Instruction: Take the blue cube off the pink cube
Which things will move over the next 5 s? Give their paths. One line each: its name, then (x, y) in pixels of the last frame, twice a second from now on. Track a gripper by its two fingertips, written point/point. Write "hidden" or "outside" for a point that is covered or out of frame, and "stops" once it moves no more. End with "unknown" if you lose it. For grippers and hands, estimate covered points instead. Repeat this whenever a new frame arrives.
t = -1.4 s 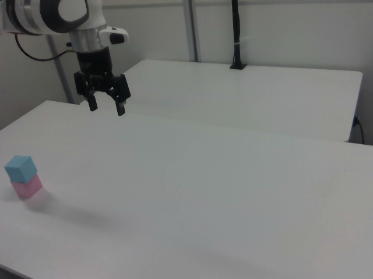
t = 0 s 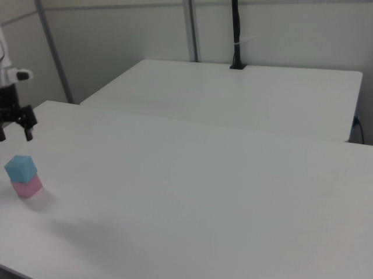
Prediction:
blue cube: (21, 169) (47, 159) (74, 148) (113, 143) (181, 151) (220, 161) (232, 171) stops
gripper: (34, 137)/(8, 138) (29, 162)/(6, 162) (33, 161)/(18, 161) (127, 140)/(111, 139) (203, 153)/(188, 152) (236, 162)/(221, 160) (242, 169)/(227, 167) (250, 171)/(226, 168) (248, 159)/(224, 156) (198, 128)/(174, 124) (130, 111)/(104, 107)

